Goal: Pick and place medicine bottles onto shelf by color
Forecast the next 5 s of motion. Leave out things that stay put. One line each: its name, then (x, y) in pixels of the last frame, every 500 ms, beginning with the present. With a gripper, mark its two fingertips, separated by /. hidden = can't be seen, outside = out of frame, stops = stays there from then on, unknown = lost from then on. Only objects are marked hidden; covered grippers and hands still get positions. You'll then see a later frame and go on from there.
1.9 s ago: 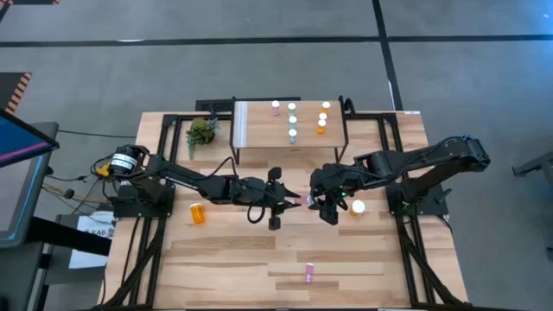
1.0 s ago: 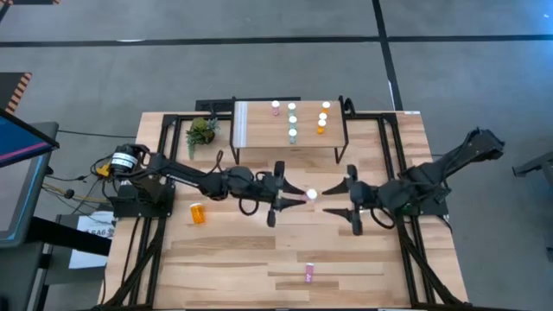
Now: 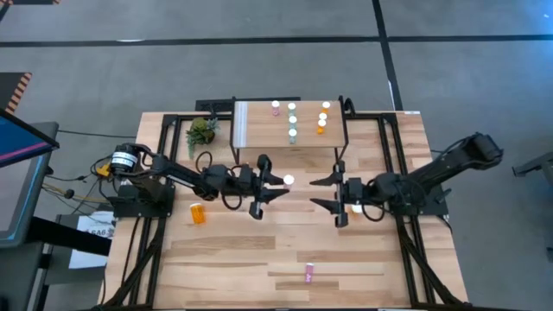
robot's left gripper: (290, 184)/(289, 189) (292, 185)/(291, 191) (292, 186)/(292, 192) (292, 186)/(292, 191) (292, 186)/(292, 191) (293, 185)/(292, 193) (292, 178)/(291, 191) (282, 172)/(283, 186) (281, 171)/(284, 190) (286, 168)/(289, 189) (291, 168)/(294, 189)
robot's right gripper: (310, 200)/(310, 184) (298, 197)/(298, 181) (290, 193)/(291, 178) (289, 190)/(290, 180) (289, 189)/(290, 182) (289, 190)/(289, 182) (289, 189)/(290, 181) (291, 185)/(293, 178) stops

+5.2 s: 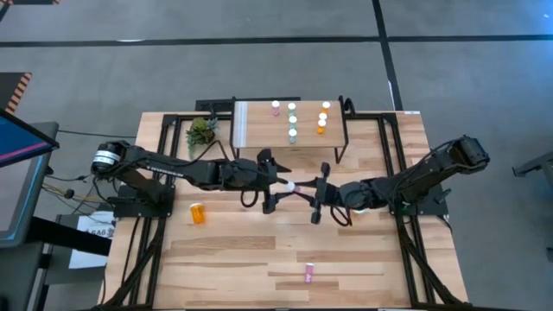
pink medicine bottle: (294, 187) (294, 187) (294, 186) (292, 183) (285, 170) (280, 149) (276, 127) stops
robot's left gripper: (291, 171)/(294, 191) (291, 174)/(293, 189) (292, 180)/(293, 188) (292, 181)/(293, 187) (282, 165)/(284, 171) (272, 129)/(274, 134) (273, 121)/(275, 125) stops

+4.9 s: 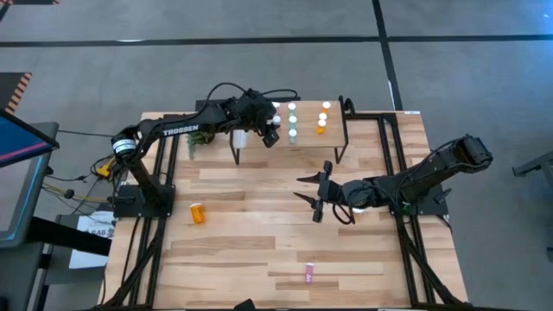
robot's left gripper: (274, 118)/(279, 126) (262, 117)/(267, 126) (264, 143)/(267, 154) (265, 172)/(267, 185) (265, 171)/(267, 184) (268, 173)/(269, 186) (273, 178)/(274, 191) (274, 183)/(274, 196) (273, 215)/(269, 228) (295, 255)/(289, 266) (309, 256)/(303, 266)
robot's right gripper: (294, 194)/(297, 180) (296, 197)/(299, 183) (319, 215)/(320, 200) (318, 255)/(318, 240) (316, 271)/(314, 258) (318, 273)/(312, 260) (314, 271)/(307, 260) (311, 272)/(303, 261) (308, 259)/(306, 247) (322, 242)/(321, 233) (331, 235)/(331, 228)

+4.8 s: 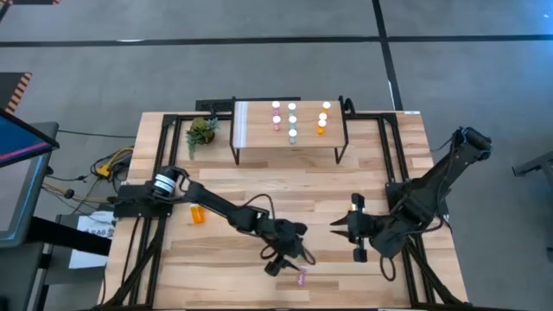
robot's left gripper: (305, 260)/(299, 271) (313, 247)/(308, 258) (314, 250)/(309, 264) (290, 234)/(287, 249) (273, 239)/(269, 254) stops
robot's right gripper: (332, 232)/(332, 225) (330, 235)/(331, 228) (315, 258)/(316, 253) (300, 274)/(302, 268) (290, 275)/(292, 270) (288, 271)/(290, 266) (285, 265)/(287, 259) stops

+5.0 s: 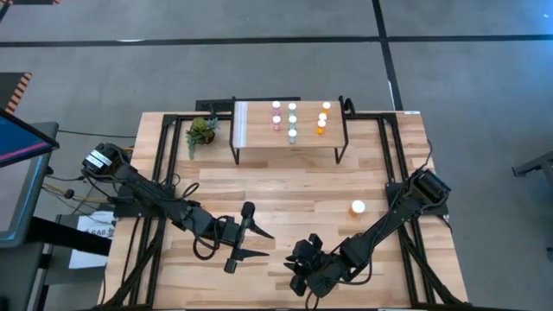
robot's right gripper: (285, 265)/(287, 260) (285, 265)/(287, 260) (285, 265)/(287, 260) (284, 266)/(287, 261) (297, 284)/(303, 276) (303, 288)/(311, 281) (299, 279)/(308, 273) (303, 279)/(312, 272) (300, 281)/(308, 275) (299, 279)/(309, 272) (302, 284)/(311, 276)

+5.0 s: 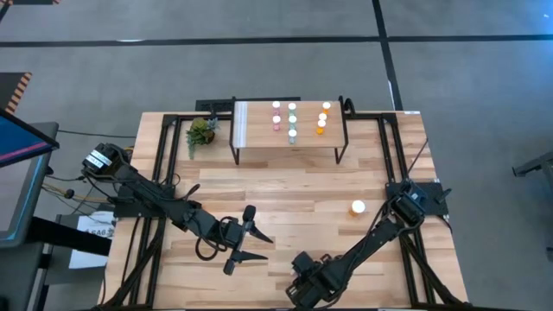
pink medicine bottle: hidden hidden hidden (302, 260) (289, 270) (272, 282) (267, 275) (270, 266) (281, 254) stops
robot's left gripper: (273, 244)/(268, 258) (273, 244)/(268, 258) (273, 244)/(268, 258) (273, 243)/(268, 258) (274, 241)/(269, 255) (273, 241)/(269, 256) (258, 250)/(252, 265) (259, 248)/(253, 264) (269, 243)/(265, 258) (273, 237)/(268, 258) (278, 238)/(273, 259)
robot's right gripper: (302, 284)/(311, 276) (306, 287)/(313, 280) (308, 284)/(312, 279) (303, 264)/(307, 257) (289, 273)/(293, 266) (274, 288)/(276, 279) (269, 286)/(270, 277) (274, 272)/(275, 263) (283, 263)/(283, 254) stops

